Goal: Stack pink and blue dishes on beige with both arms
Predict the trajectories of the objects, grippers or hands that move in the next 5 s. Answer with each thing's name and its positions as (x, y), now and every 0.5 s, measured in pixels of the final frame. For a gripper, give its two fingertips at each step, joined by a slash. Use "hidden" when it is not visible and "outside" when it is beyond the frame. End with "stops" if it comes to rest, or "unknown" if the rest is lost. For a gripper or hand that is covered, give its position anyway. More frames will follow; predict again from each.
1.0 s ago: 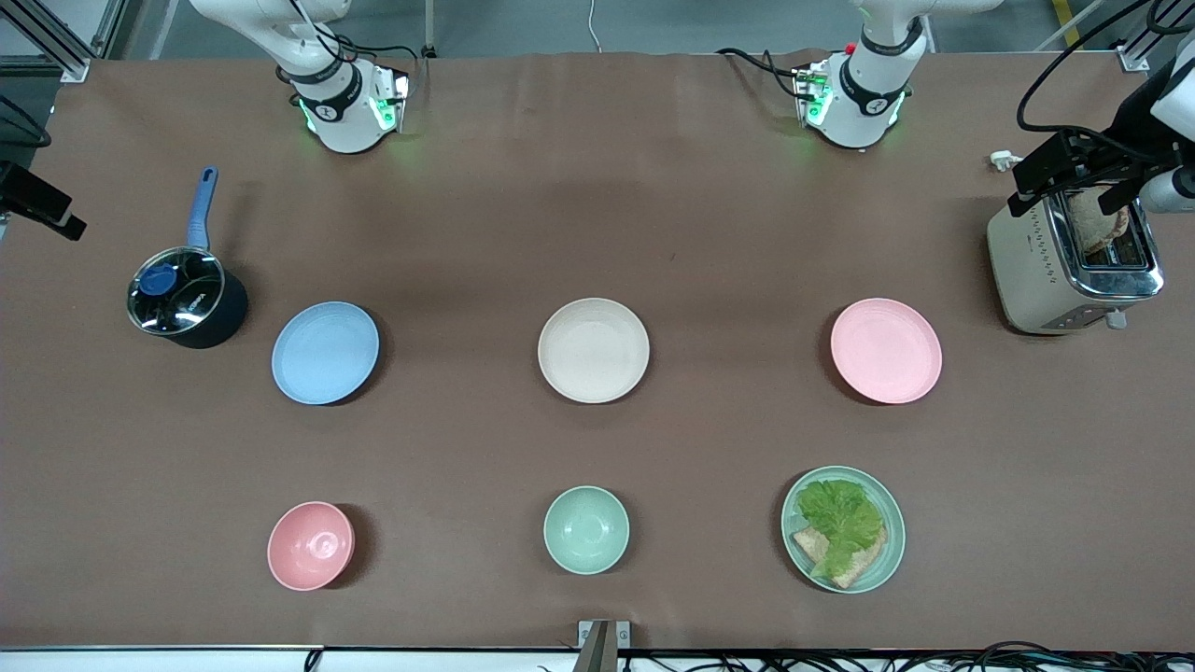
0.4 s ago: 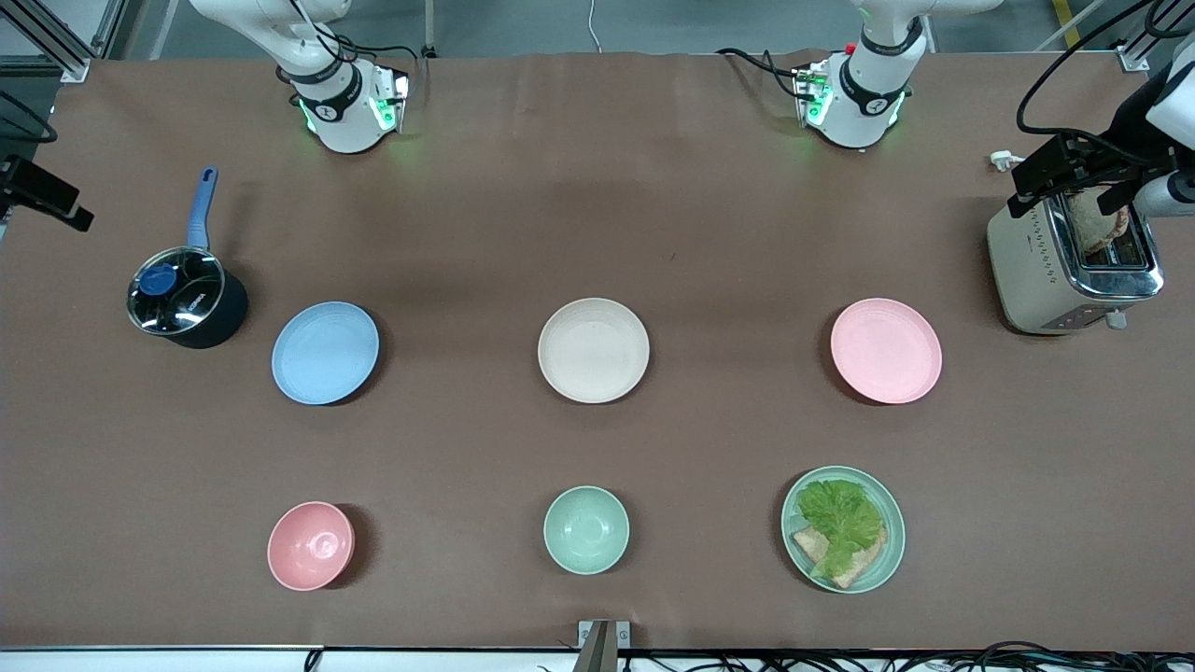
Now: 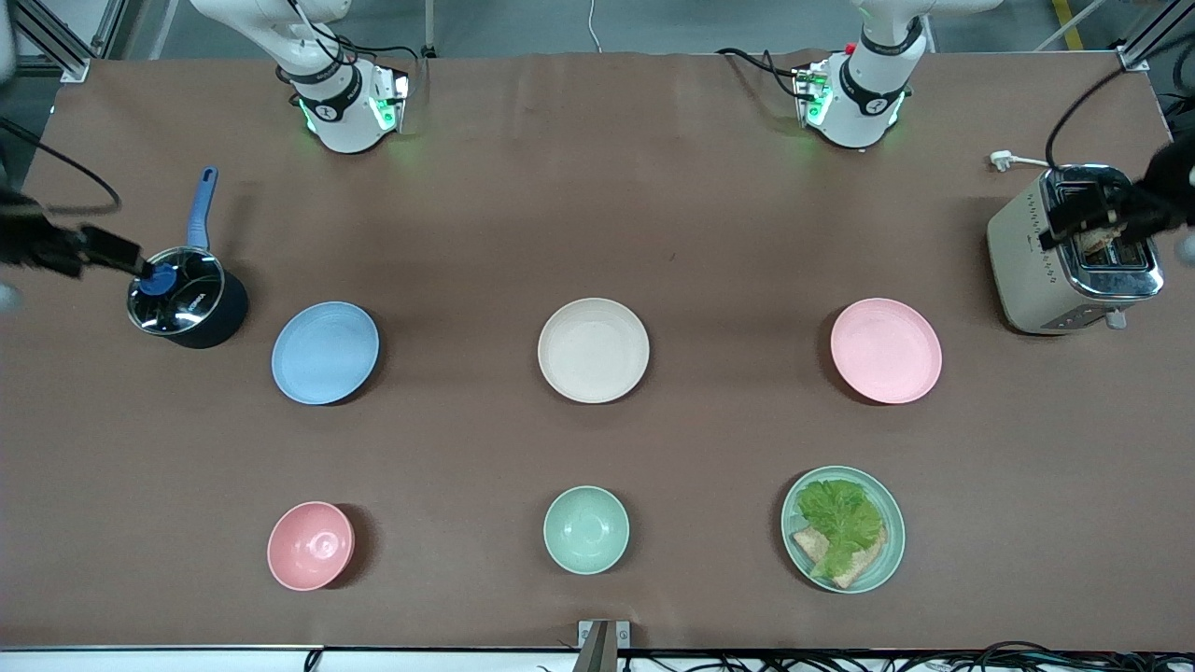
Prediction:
blue plate: (325, 353) (325, 353) (325, 353) (325, 353) (323, 355) (318, 360) (272, 364) (346, 359) (420, 357) (472, 345) (529, 336)
pink plate: (885, 351) (885, 351) (885, 351) (885, 351) (884, 348) (883, 342) (741, 342) (645, 343) (602, 351) stops
robot's left gripper: (1046, 245)/(1121, 241) (1000, 325)/(1053, 332) (941, 350)/(975, 364) (928, 354)/(955, 367) (929, 361)/(934, 363) (940, 359)/(941, 360) (793, 346)/(795, 346) (692, 340)/(694, 340) (649, 344)/(651, 344) (632, 358)/(660, 352) (690, 351)/(744, 340)
robot's right gripper: (84, 272)/(149, 273) (177, 349)/(225, 342) (231, 373)/(267, 366) (266, 370)/(290, 365) (276, 367)/(289, 365) (276, 365)/(278, 364) (208, 364)/(210, 364) (286, 356)/(289, 356) (362, 353)/(365, 353) (410, 341)/(414, 341) (483, 326)/(486, 326)

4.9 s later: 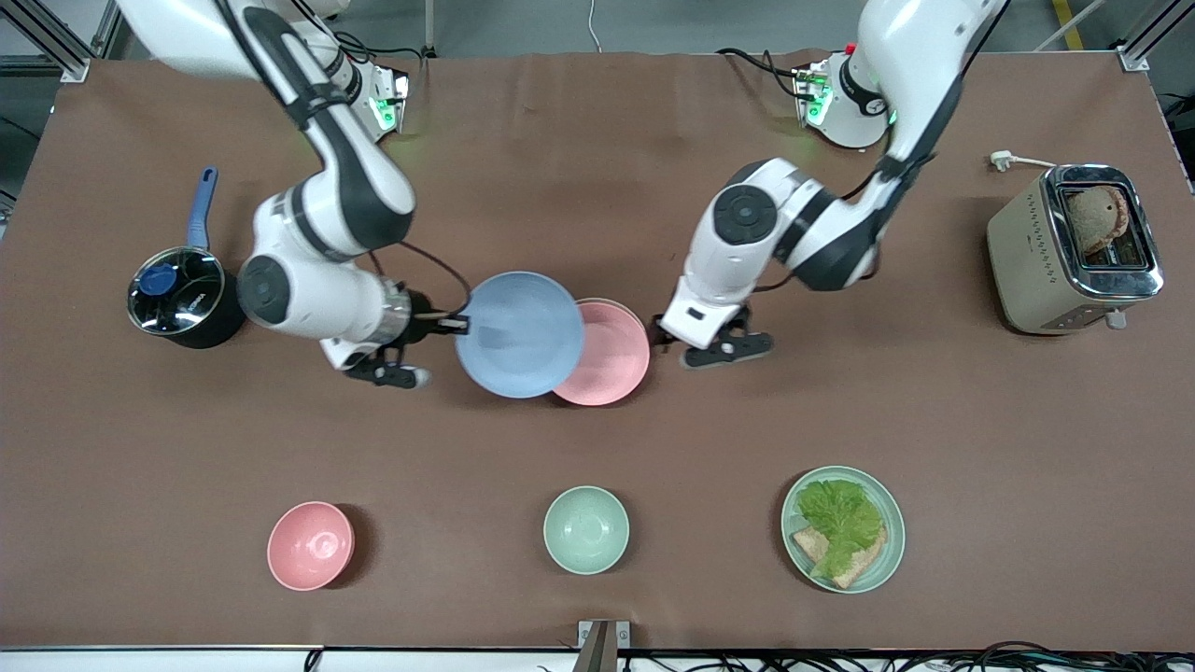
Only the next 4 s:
blue plate: (521, 334) (563, 343) (591, 350) stops
robot's left gripper: (666, 347)/(718, 337) (806, 372)/(869, 363) (939, 315)/(1010, 311) (988, 199)/(1065, 195) (1015, 217)/(1097, 212) (1024, 213)/(1106, 208) (1033, 209)/(1119, 209) stops
robot's right gripper: (464, 327)/(467, 328) (529, 338)/(531, 339) (536, 339)/(538, 339) (527, 337)/(544, 339) (414, 332)/(466, 338) (179, 302)/(244, 317) outside/(63, 255) outside/(55, 238) outside/(65, 240)

